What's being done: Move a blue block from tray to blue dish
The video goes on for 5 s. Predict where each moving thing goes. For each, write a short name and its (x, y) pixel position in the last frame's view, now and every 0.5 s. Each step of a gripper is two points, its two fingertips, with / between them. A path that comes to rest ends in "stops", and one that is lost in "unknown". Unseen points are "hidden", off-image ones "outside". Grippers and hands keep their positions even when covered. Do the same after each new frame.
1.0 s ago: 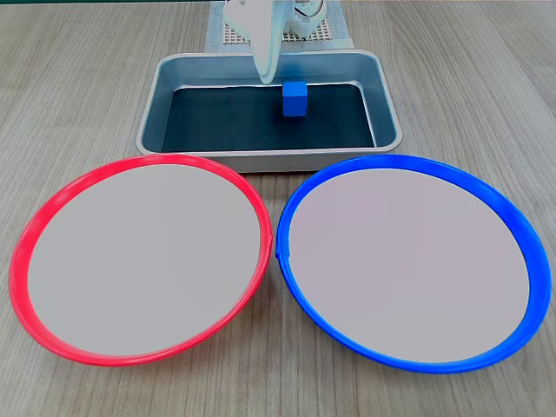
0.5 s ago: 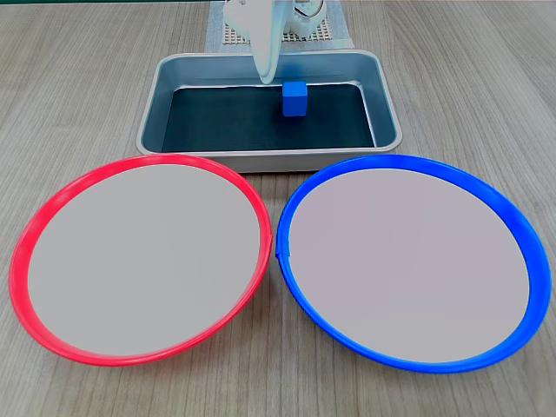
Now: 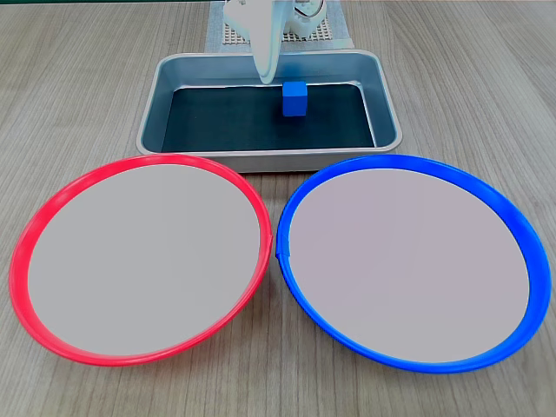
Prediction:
blue block: (295, 99) (295, 99) (295, 99) (295, 99) (295, 99) (294, 95) (307, 84) (376, 128) (400, 220) (422, 243) (414, 289)
white gripper: (267, 83)/(265, 78) (255, 56)/(254, 50) (242, 103)/(251, 98) (254, 66)/(302, 64) (266, 86)/(325, 82) (275, 103)/(320, 100) (290, 96)/(323, 96) (353, 136)/(386, 143) (388, 214)/(387, 232) (415, 214)/(421, 225) outside

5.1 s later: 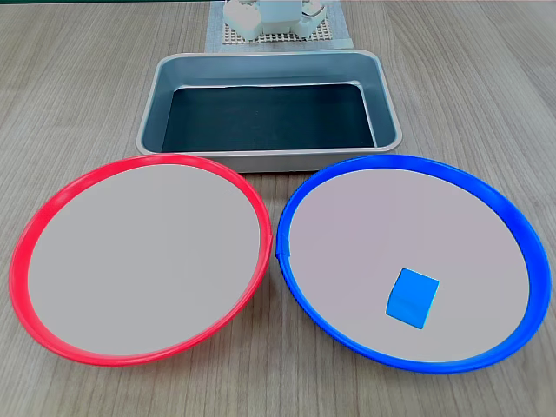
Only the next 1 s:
white gripper: outside (287, 68)/(287, 63) (275, 83)/(274, 76)

